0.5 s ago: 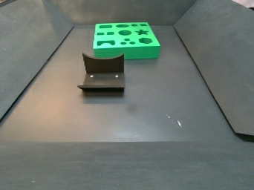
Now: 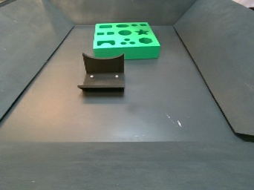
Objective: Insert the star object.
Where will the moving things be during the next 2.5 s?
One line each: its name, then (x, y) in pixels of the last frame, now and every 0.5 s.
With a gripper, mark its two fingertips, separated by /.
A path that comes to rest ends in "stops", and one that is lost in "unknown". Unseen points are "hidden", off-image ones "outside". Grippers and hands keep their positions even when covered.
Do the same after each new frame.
brown star peg: hidden (146, 0) (145, 11) (144, 19) (143, 20) (141, 25)
robot gripper: outside outside (139, 7)/(153, 6) (138, 15)/(152, 13) (137, 17)/(150, 15) (135, 22)/(149, 19)

